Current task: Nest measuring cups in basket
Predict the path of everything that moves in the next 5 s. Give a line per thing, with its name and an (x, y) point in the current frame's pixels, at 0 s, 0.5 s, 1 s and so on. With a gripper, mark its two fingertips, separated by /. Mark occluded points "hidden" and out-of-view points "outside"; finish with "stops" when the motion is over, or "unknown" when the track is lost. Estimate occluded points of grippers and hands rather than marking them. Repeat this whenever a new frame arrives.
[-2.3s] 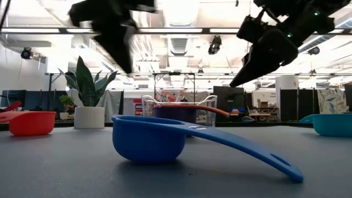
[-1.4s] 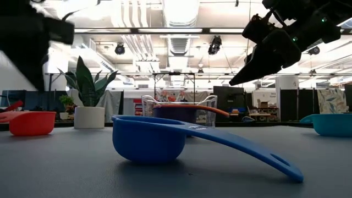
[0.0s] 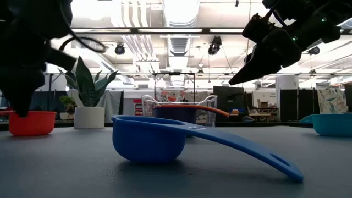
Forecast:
red measuring cup: (30, 122) (30, 122) (30, 122) (44, 108) (129, 50) (174, 68) (170, 86) (169, 101) (170, 111) stops
robot's left gripper: (23, 107)/(23, 116) (31, 108)/(30, 114) (31, 115)/(30, 118) (48, 101)/(48, 101) (142, 35)/(142, 35) (180, 59)/(180, 59) (176, 79)/(176, 79) (176, 86)/(178, 87) (170, 62)/(177, 64) (124, 91)/(132, 94) (131, 104)/(142, 104)
robot's right gripper: (232, 81)/(230, 83) (233, 81)/(231, 82) (233, 81)/(231, 82) (233, 81)/(231, 82) (232, 81)/(231, 82) (238, 87)/(237, 88) (239, 79)/(238, 80) (239, 79)/(238, 80) (240, 80)/(239, 81) (235, 82)/(234, 83) (224, 111)/(223, 110)

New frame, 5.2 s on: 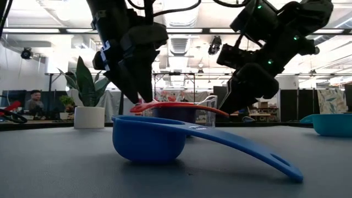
red measuring cup: (171, 113) (171, 113) (172, 113) (176, 113) (183, 113) (190, 114) (190, 114) (190, 114) (190, 114) (189, 114) (187, 114)
orange measuring cup: (181, 117) (181, 117) (181, 117) (184, 117) (189, 117) (194, 117) stops
purple measuring cup: (175, 122) (175, 122) (175, 122) (178, 122) (183, 122) (188, 122) stops
robot's left gripper: (138, 103)/(149, 102) (135, 98)/(146, 97) (121, 109)/(133, 113) (151, 104)/(165, 106) (173, 106)/(189, 108) (161, 96)/(173, 101) (151, 102)/(164, 108) (173, 110)/(190, 112) (158, 102)/(173, 93) (184, 108)/(201, 97) (189, 120)/(207, 113)
robot's right gripper: (218, 117)/(217, 116) (217, 109)/(216, 109) (218, 110)/(217, 110) (216, 108)/(216, 108) (214, 103)/(213, 104) (226, 95)/(225, 95) (230, 110)/(230, 110) (230, 110)/(230, 110) (229, 110)/(229, 109) (229, 112)/(229, 112) (221, 114)/(220, 114)

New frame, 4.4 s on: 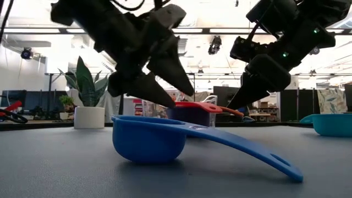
red measuring cup: (190, 114) (186, 114) (188, 114) (189, 115) (189, 115) (186, 115) (183, 115) (180, 115) stops
orange measuring cup: (194, 117) (193, 117) (192, 117) (191, 118) (190, 118) (187, 118) (183, 118) (180, 118) stops
purple measuring cup: (188, 122) (187, 122) (187, 122) (187, 122) (187, 122) (184, 122) (182, 122) (180, 122) stops
robot's left gripper: (176, 106)/(192, 94) (190, 120)/(208, 112) (192, 120)/(209, 112) (196, 117)/(214, 108) (173, 124)/(186, 119) (162, 116)/(177, 112) (163, 115)/(178, 113) (148, 120)/(161, 121) (115, 103)/(124, 105) (133, 66)/(144, 63) (156, 56)/(167, 50)
robot's right gripper: (229, 110)/(229, 110) (223, 115)/(222, 115) (209, 124)/(209, 123) (196, 120)/(196, 120) (206, 128)/(205, 127) (204, 126)/(204, 125) (196, 119)/(196, 119) (191, 119)/(192, 119) (209, 129)/(209, 128) (244, 96)/(243, 97) (290, 81)/(287, 82)

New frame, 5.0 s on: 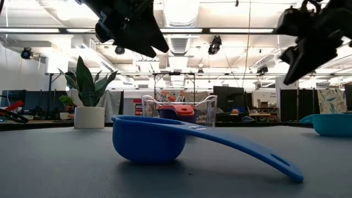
teal measuring cup: (334, 124) (334, 124) (326, 120) (317, 116) (296, 92) (272, 63) (248, 33) (239, 30) (231, 34) (207, 44) (179, 65)
robot's left gripper: (156, 56)/(167, 50) (178, 56)/(187, 44) (179, 57)/(188, 46) (179, 57)/(188, 46) (179, 56)/(186, 51) (177, 49)/(185, 50) (187, 40)/(193, 38) (192, 42)/(195, 41) (192, 47)/(192, 47) (169, 56)/(169, 56) (147, 64)/(147, 64)
robot's right gripper: (290, 81)/(287, 82) (339, 103)/(333, 103) (350, 117)/(336, 116) (337, 121)/(336, 121) (300, 59)/(298, 59) (285, 9)/(283, 10) (273, 16)/(270, 17) (259, 22)/(257, 23) (254, 20)/(250, 23) (252, 23)/(236, 30) (245, 42)/(237, 43)

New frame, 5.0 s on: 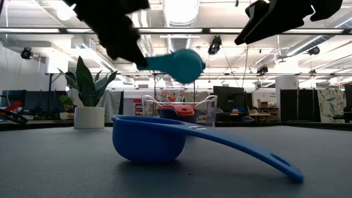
teal measuring cup: (179, 65) (175, 87) (173, 97) (173, 98) (173, 98) (173, 102) (172, 107) (172, 111) stops
robot's left gripper: (147, 64)/(147, 64) (147, 78)/(147, 78) (141, 85)/(142, 90) (145, 63)/(150, 81) (120, 49)/(129, 54) (147, 72)/(152, 72) (150, 87)/(153, 86) (162, 91)/(165, 91) (142, 99)/(145, 99) (139, 103)/(142, 103) (137, 106)/(141, 106)
robot's right gripper: (245, 42)/(237, 43) (246, 44)/(238, 45) (247, 45)/(238, 46) (247, 47)/(239, 48) (243, 48)/(235, 49) (241, 47)/(234, 48) (242, 51)/(234, 52) (242, 51)/(234, 52) (234, 68)/(231, 69) (218, 97)/(218, 97) (201, 119)/(201, 119)

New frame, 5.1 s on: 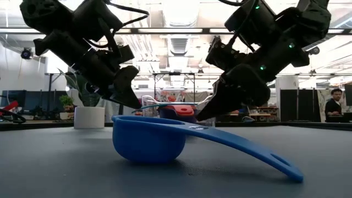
teal measuring cup: (172, 111) (172, 111) (172, 111) (172, 111) (173, 110) (174, 109) (173, 109) (171, 107) (170, 102) (172, 108) (173, 110)
robot's left gripper: (137, 107)/(140, 107) (142, 106)/(145, 105) (142, 107)/(145, 106) (141, 106)/(144, 106) (146, 117)/(149, 118) (162, 114)/(165, 115) (153, 114)/(156, 114) (144, 119)/(148, 119) (154, 105)/(158, 104) (153, 116)/(157, 115) (155, 115)/(160, 114)
robot's right gripper: (199, 119)/(199, 119) (196, 114)/(196, 114) (192, 109)/(192, 109) (193, 111)/(193, 111) (191, 109)/(191, 109) (191, 109)/(191, 109) (195, 114)/(195, 114) (195, 113)/(195, 113) (189, 108)/(189, 108) stops

